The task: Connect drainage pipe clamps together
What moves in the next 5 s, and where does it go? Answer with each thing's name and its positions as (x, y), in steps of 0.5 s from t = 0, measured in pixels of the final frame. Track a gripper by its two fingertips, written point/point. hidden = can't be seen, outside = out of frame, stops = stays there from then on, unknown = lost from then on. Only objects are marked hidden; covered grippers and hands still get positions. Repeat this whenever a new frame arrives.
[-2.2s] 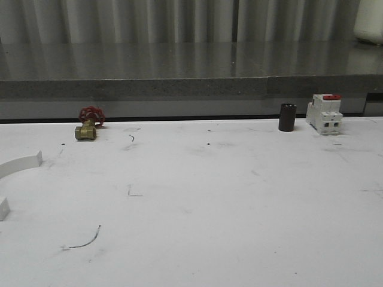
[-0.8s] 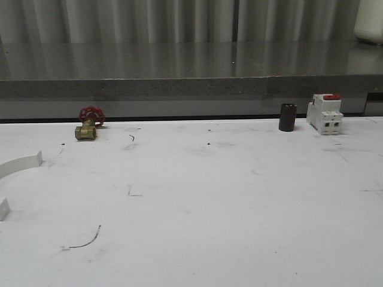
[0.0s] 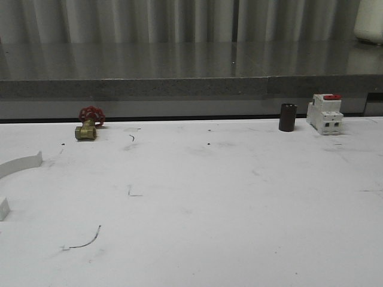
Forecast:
white half-ring pipe clamp: (6, 182) (6, 182) (6, 182) (6, 182) (6, 182) (6, 182) (8, 182) (8, 183) (38, 152) (128, 147) (148, 167)
robot's left gripper: outside outside outside outside outside outside/(8, 191) outside outside (6, 156)/(16, 157) (112, 146)/(123, 146) (131, 176)/(142, 176)

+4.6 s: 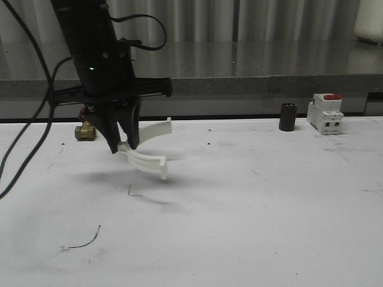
white half-ring pipe clamp: (145, 148) (148, 171) (148, 174) (147, 177) stops
robot's left gripper: (121, 153)/(133, 153) (131, 178)/(142, 178) (124, 177)/(149, 177) (116, 83)/(137, 84) outside outside stops

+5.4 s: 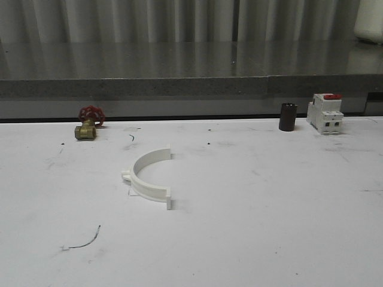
white half-ring pipe clamp: hidden hidden hidden hidden hidden (277, 124) (216, 147) (200, 165) (197, 173) stops
robot's right gripper: outside outside outside outside (377, 126)/outside (290, 129)/(305, 130) (225, 150)/(240, 150) (214, 170)/(228, 171) (210, 178)/(224, 180) stops

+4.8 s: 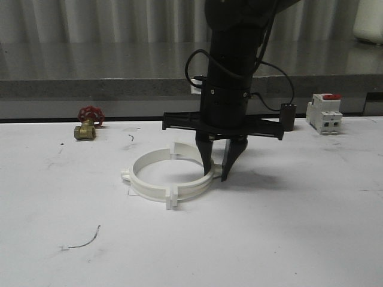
robot's right gripper: (209, 178)/(224, 180) (206, 178)/(225, 181) (205, 178)/(225, 181) (195, 174)/(228, 180) (204, 106)/(231, 109) (300, 44)/(301, 44) outside outside stops

